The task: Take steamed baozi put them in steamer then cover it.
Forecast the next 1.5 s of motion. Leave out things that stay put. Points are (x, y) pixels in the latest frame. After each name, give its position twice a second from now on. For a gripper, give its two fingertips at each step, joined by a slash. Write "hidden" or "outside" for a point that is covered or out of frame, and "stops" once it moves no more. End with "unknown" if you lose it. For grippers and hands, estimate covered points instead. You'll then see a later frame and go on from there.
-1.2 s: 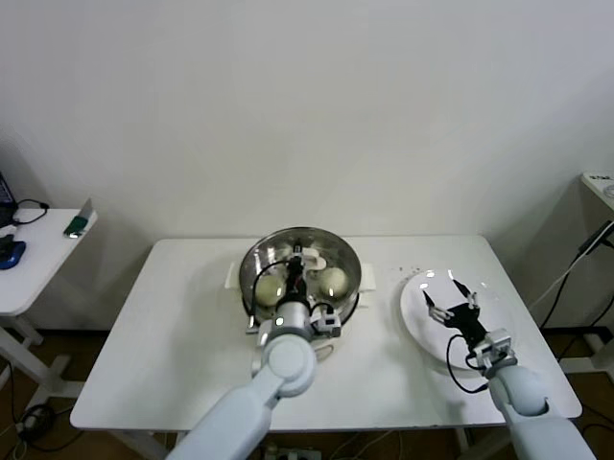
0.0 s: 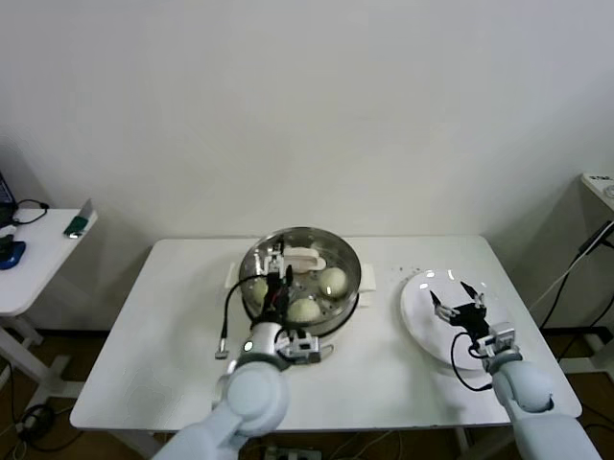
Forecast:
robot's left gripper: (281, 239)/(288, 266) (219, 247)/(242, 274) (169, 278)/(209, 292) (142, 320)/(185, 322)

